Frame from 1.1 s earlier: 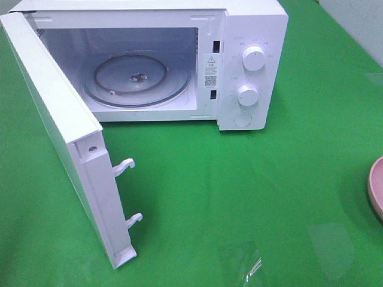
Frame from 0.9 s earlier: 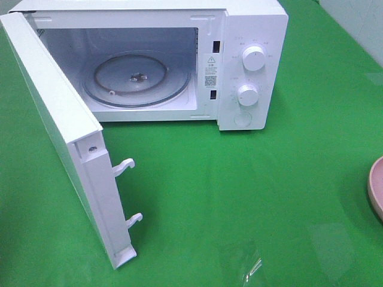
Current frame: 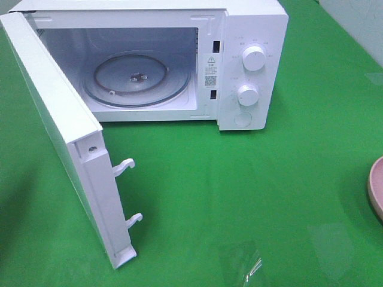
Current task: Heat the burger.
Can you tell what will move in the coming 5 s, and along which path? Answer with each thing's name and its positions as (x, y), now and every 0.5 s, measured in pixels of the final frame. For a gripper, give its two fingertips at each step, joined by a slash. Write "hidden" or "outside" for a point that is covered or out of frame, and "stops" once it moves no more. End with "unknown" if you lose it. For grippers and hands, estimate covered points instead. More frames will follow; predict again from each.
white microwave door: (67, 133) (88, 118) (109, 103) (124, 80) (124, 76) stops
black robot gripper: outside outside (79, 91)/(88, 121) (99, 80)/(112, 107) (142, 79)/(156, 103) (173, 76)/(185, 97) (196, 71)/(203, 88) (185, 94)/(187, 118) (119, 136)/(114, 176) outside outside

